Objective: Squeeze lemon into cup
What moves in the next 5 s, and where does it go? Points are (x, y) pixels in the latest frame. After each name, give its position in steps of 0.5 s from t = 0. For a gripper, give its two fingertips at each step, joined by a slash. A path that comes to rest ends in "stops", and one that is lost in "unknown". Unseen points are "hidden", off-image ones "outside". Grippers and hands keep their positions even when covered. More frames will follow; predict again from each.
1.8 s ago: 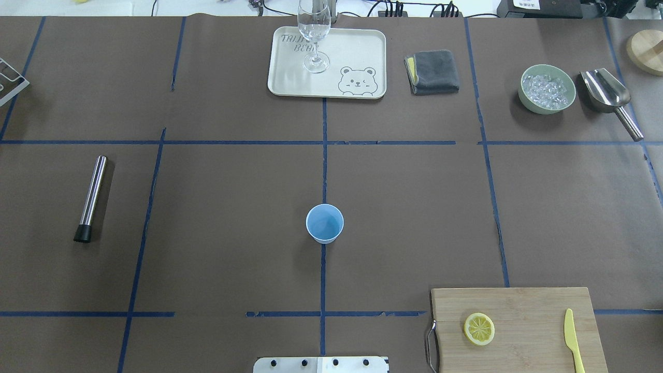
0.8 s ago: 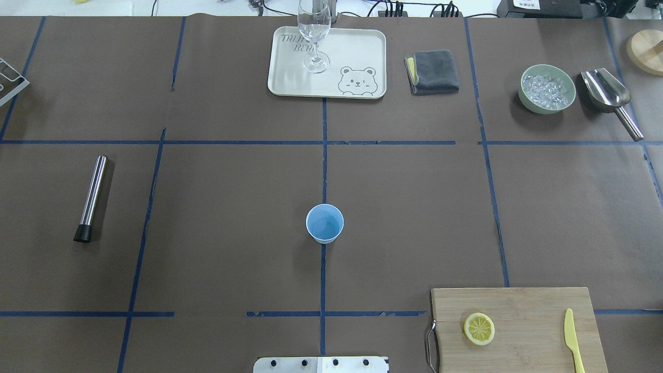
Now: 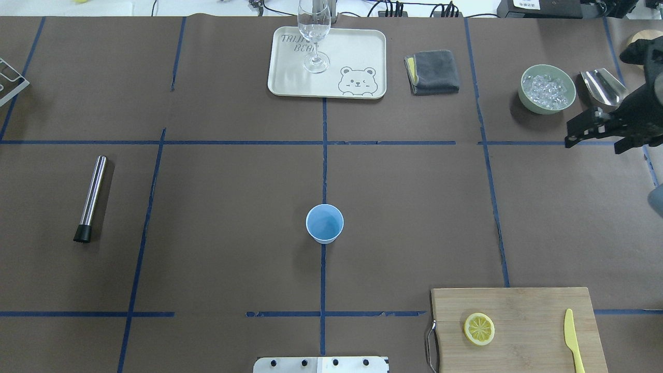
robot's right gripper: (569, 143)/(614, 148) (501, 196)/(544, 204) (468, 261)/(512, 269) (460, 291)/(503, 296) (460, 311)/(502, 314) (456, 327)/(498, 328) (455, 330)/(497, 331) (458, 330)/(494, 331) (461, 329)/(490, 330) stops

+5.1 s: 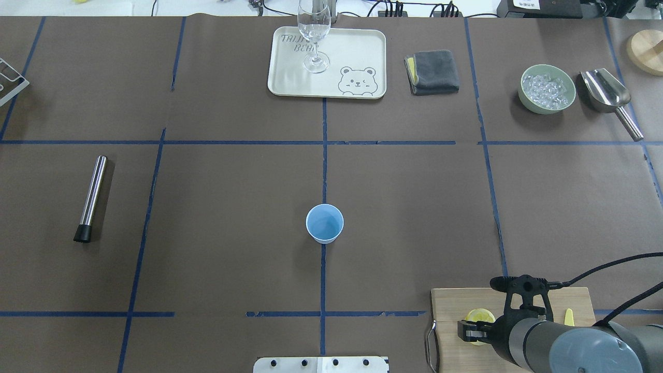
lemon slice: (481, 323) (488, 310) (480, 291) (388, 245) (336, 216) (317, 207) (322, 214) (324, 220) (324, 226) stops
robot's right gripper: (466, 326)/(493, 327) (474, 315)/(496, 317) (455, 286)/(478, 291) (377, 241)/(402, 248) (312, 207)/(336, 214) (303, 201)/(326, 209) (310, 212)/(332, 219) (311, 215)/(337, 223) (304, 212)/(346, 224) (365, 193)/(412, 203) (451, 159)/(500, 160)

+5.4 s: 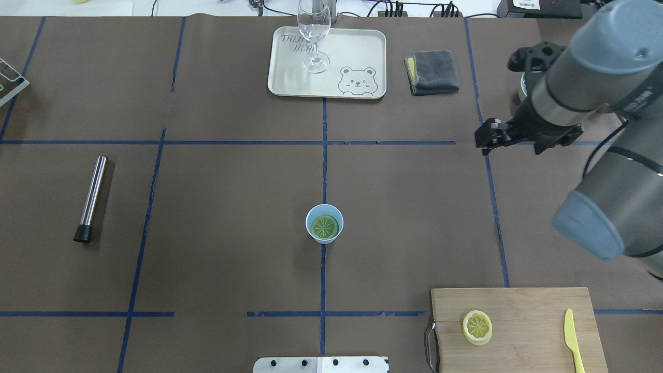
steel muddler with black tip: (91, 200) (91, 200) (91, 200) (91, 200) (91, 200) (91, 200) (89, 200) (98, 182) (113, 154) (141, 127) (189, 101)
robot's left gripper: outside/(6, 102) (14, 126)/(56, 128) (47, 154)/(85, 155) (76, 176)/(112, 177) (75, 180)/(111, 182) (72, 182)/(107, 183) (83, 186)/(99, 186) (90, 180)/(101, 181) (102, 146)/(114, 147) (139, 101)/(151, 104) (175, 67)/(187, 69)
robot's right gripper: (529, 151)/(575, 147) (615, 152)/(657, 147) (650, 152)/outside (654, 151)/outside (655, 152)/outside (655, 151)/outside (657, 150)/outside (658, 150)/outside (659, 148)/outside (659, 147)/outside outside

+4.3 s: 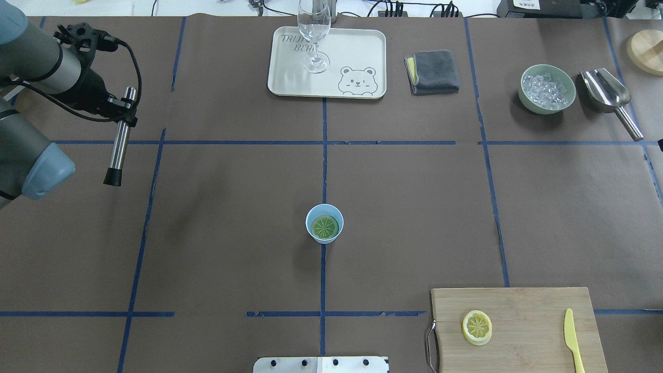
steel muddler with black tip: (121, 138) (169, 112) (217, 85) (251, 84) (283, 113) (312, 148) (322, 168) (322, 176) (319, 185) (321, 191) (323, 204)
robot's left gripper: (121, 119)/(133, 121) (157, 83)/(169, 87) (208, 62)/(221, 62) (247, 67)/(261, 67) (281, 112)/(297, 114) (305, 134)/(319, 138) (315, 154)/(329, 158) (311, 163)/(325, 168) (311, 170)/(324, 175) (314, 183)/(327, 188) (315, 194)/(328, 198)
robot's right gripper: (658, 147)/outside outside outside outside outside stops

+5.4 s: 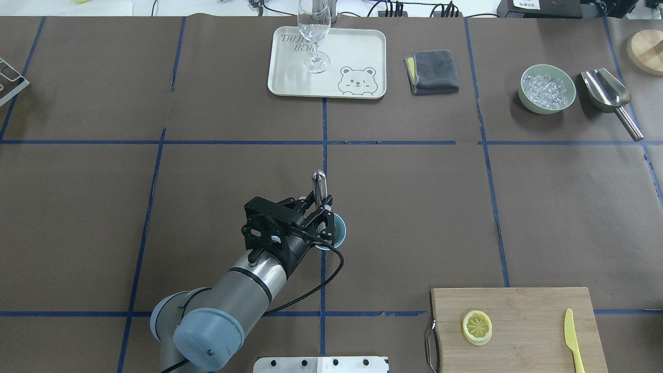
steel muddler with black tip: (323, 205) (319, 179) (314, 153) (281, 119) (160, 115) (90, 141) (19, 167) (23, 183) (33, 197) (40, 202) (45, 205)
robot's left gripper: (316, 193)/(328, 197) (320, 178)/(333, 184) (305, 134)/(320, 140) (236, 84)/(248, 90) (123, 96)/(133, 100) (56, 118)/(67, 122) (13, 147)/(26, 150) (21, 176)/(34, 176) (32, 181)/(43, 182) (40, 188)/(50, 189) (36, 189)/(52, 190)

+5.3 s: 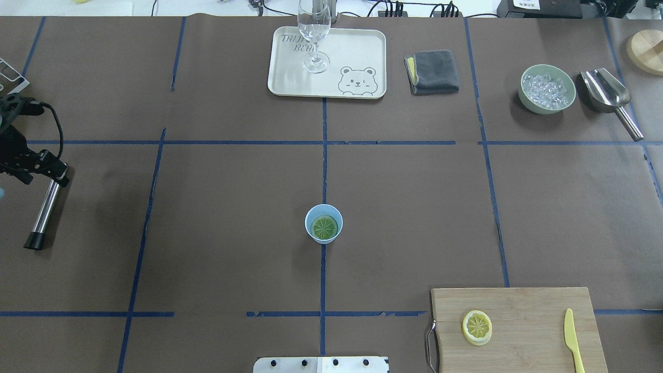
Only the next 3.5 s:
robot's left gripper: (29, 183)/(60, 185) (17, 129)/(52, 133) outside outside outside outside stops

